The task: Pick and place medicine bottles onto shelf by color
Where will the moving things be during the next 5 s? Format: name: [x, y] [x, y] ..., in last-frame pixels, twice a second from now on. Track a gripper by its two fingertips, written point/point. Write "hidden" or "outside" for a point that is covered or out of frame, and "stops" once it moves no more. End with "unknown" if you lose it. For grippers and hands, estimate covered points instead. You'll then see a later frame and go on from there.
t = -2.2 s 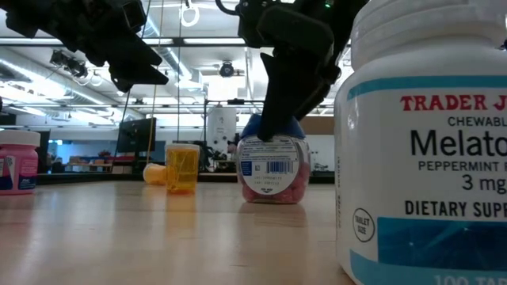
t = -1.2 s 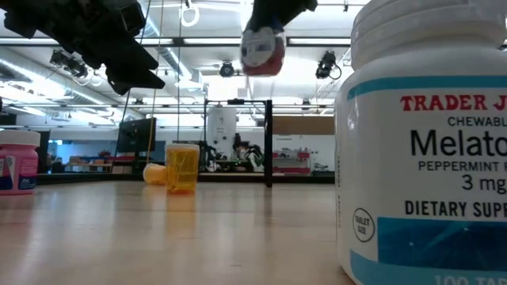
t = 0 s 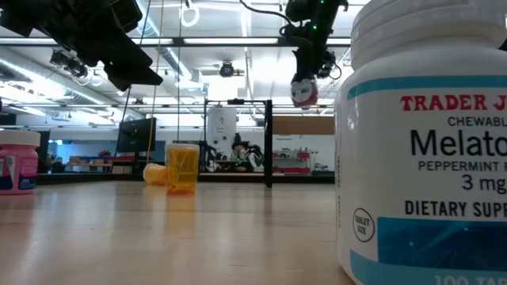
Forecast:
clear jar with blue lid: [304, 90] [291, 101] [288, 109] [290, 109] stops
robot's left gripper: [162, 83]/[152, 65] [174, 76]/[169, 62] [175, 76]/[170, 61] [174, 77]/[169, 63] [175, 77]/[169, 64] [175, 78]/[171, 66] [175, 78]/[171, 66] [172, 86]/[169, 76] [171, 106]/[172, 98] [173, 121]/[176, 112] [180, 121]/[184, 114]
robot's right gripper: [298, 75]/[305, 77] [287, 95]/[293, 97] [285, 96]/[290, 99] [286, 96]/[288, 98] [290, 95]/[290, 98] [290, 95]/[289, 98] [286, 87]/[285, 89] [269, 47]/[271, 57] [256, 19]/[252, 35] [295, 83]/[291, 97] [296, 129]/[295, 129]

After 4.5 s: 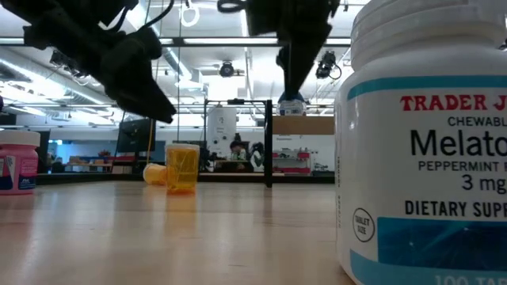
orange pill bottle with white cap: [182, 169] [182, 169] [182, 169] [182, 169] [182, 169] [182, 169] [182, 169] [182, 169] [182, 169] [204, 159] [232, 146]
robot's left gripper: [173, 121]/[176, 112] [180, 121]/[184, 114] [207, 73]/[206, 55] [188, 113]/[191, 105] [179, 139]/[179, 131] [186, 151]/[186, 144] [186, 148]/[186, 138] [183, 171]/[178, 167] [183, 172]/[180, 170] [206, 167]/[206, 164] [235, 146]/[237, 142]
robot's right gripper: [295, 83]/[291, 97] [296, 129]/[295, 129] [359, 67]/[353, 87] [341, 48]/[352, 59] [343, 91]/[356, 92] [338, 95]/[352, 94] [340, 96]/[354, 94] [339, 97]/[354, 94] [339, 96]/[354, 94] [338, 95]/[353, 93] [335, 97]/[350, 94]

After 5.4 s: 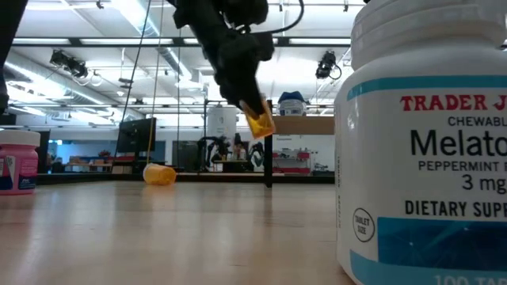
orange pill bottle with white cap: [258, 117] [290, 141] [305, 159] [301, 170] [295, 170] stops
robot's left gripper: [260, 119]/[264, 114] [294, 139]/[298, 136] [305, 158]/[310, 157] [304, 157]/[309, 157] [287, 135]/[290, 133] [259, 146]/[259, 138] [232, 112]/[235, 100] [223, 114]/[226, 106] [221, 115]/[224, 109] [219, 118]/[222, 112] [217, 122]/[220, 115]
robot's right gripper: [341, 104]/[355, 101] [382, 115]/[391, 114] [411, 111]/[417, 115] [404, 106]/[412, 110] [390, 97]/[400, 100] [383, 117]/[397, 113] [354, 150]/[364, 137] [292, 115]/[302, 118] [290, 125]/[297, 127] [280, 131]/[289, 133] [287, 149]/[296, 147]

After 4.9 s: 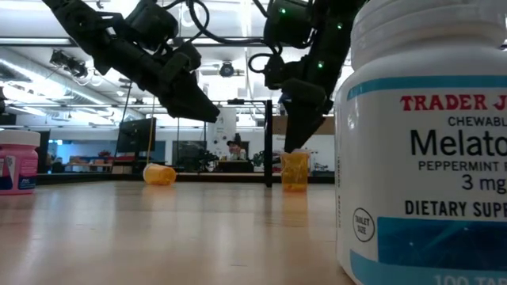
orange pill bottle with white cap: [295, 170] [295, 170] [295, 170] [295, 170] [292, 144] [288, 110] [290, 85] [314, 91] [328, 96] [330, 105] [330, 110]
robot's left gripper: [216, 122]/[219, 115] [217, 121]/[220, 115] [216, 122]/[219, 116] [216, 123]/[218, 117] [214, 124]/[217, 119] [214, 126]/[216, 120] [213, 126]/[216, 121] [207, 134]/[209, 128] [210, 129]/[211, 123] stops
robot's right gripper: [288, 148]/[296, 146] [288, 150]/[297, 149] [287, 160]/[296, 159] [287, 160]/[295, 158] [293, 161]/[298, 157] [284, 129]/[290, 130] [283, 68]/[292, 73] [309, 84]/[321, 86] [323, 88]/[337, 89] [323, 100]/[337, 101] [324, 101]/[338, 102]

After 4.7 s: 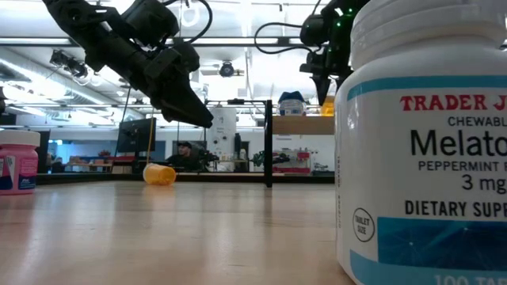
robot's left gripper: [212, 127]/[213, 120] [212, 127]/[212, 121] [213, 125]/[214, 119] [213, 125]/[214, 119] [217, 120]/[218, 114] [215, 122]/[216, 116] [211, 124]/[212, 115] [213, 118]/[212, 109] stops
robot's right gripper: [323, 101]/[337, 102] [323, 101]/[338, 102] [322, 101]/[339, 102] [319, 93]/[336, 95] [301, 60]/[318, 67] [317, 11]/[336, 27] [505, 17]/outside outside outside outside outside

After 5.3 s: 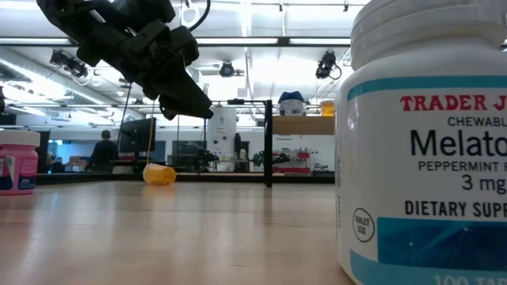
white medicine bottle: hidden hidden [341, 88] [304, 85] [296, 88] [299, 89] [296, 94] [298, 99] [299, 102] stops
robot's left gripper: [213, 117]/[211, 107] [213, 117]/[211, 107] [209, 122]/[208, 112] [208, 123]/[206, 115] [212, 121]/[210, 113] [212, 121]/[210, 113] [212, 120]/[210, 111] [211, 120]/[210, 111] [211, 120]/[210, 111] [205, 132]/[209, 128] [188, 120]/[189, 118]
robot's right gripper: outside outside [337, 56]/[348, 62] [300, 63]/[306, 68] [300, 70]/[302, 75] [303, 72]/[301, 76] [301, 78]/[299, 81] [301, 77]/[300, 81] [298, 77]/[298, 80] [300, 25]/[302, 37] [300, 11]/[298, 29]

